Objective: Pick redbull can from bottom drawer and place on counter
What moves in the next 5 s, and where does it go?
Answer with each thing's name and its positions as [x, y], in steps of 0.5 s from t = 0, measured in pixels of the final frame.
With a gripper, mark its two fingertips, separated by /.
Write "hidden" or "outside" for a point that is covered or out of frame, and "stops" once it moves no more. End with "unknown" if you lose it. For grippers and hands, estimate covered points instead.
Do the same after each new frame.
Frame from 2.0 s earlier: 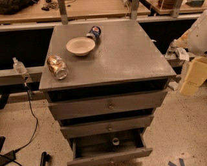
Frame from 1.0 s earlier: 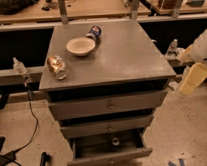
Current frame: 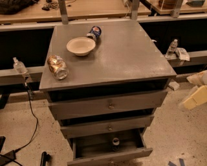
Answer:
robot gripper: [187, 78]/[181, 108] [174, 89]/[170, 120] [161, 101]/[158, 131] [152, 109]/[150, 140] [150, 112]/[150, 142] [152, 121]/[152, 144] [152, 135]/[155, 155] [150, 142]/[155, 161] [147, 143]/[152, 163] [142, 141]/[146, 164] [133, 137]/[134, 165]

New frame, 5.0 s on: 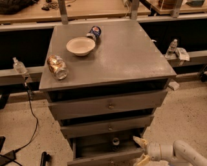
robot gripper: [133, 137]/[134, 165] [131, 138]/[126, 165] [130, 137]/[122, 163] [129, 134]/[119, 160] [128, 131]/[115, 156] [128, 131]/[114, 152] [126, 131]/[114, 149] stops

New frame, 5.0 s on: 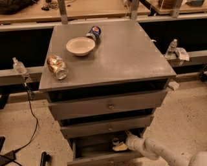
red bull can: [115, 144] [116, 144] [117, 143] [117, 143] [119, 144] [123, 144] [129, 143] [134, 142] [136, 141] [141, 134] [146, 127]
robot gripper: [125, 130]/[113, 148] [121, 132]/[113, 144] [116, 135]/[114, 141] [117, 136]/[115, 143] [120, 137]/[117, 144] [125, 138]/[122, 145] [133, 137]/[127, 144] [137, 135]/[132, 144] [139, 134]/[134, 144] [144, 126]/[139, 137] [149, 119]/[145, 130]

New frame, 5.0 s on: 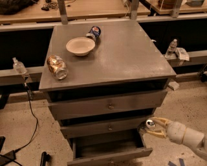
red bull can: [146, 127] [151, 118] [153, 108] [155, 99] [156, 86] [158, 76] [161, 67] [152, 61] [144, 54] [138, 56] [135, 61]
robot gripper: [149, 119]/[145, 130] [154, 108]/[150, 121] [157, 98]/[153, 113] [159, 87]/[156, 103] [161, 73]/[158, 89] [163, 61]/[160, 78] [165, 50]/[163, 67] [155, 44]/[154, 60] [146, 38]/[145, 52] [139, 39]/[138, 53] [136, 44]/[135, 56]

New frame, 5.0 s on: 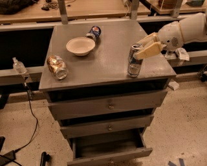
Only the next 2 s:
robot gripper: [136, 44]/[135, 56] [135, 43]/[133, 55] [134, 42]/[132, 54] [134, 41]/[133, 58] [137, 36]/[138, 62]

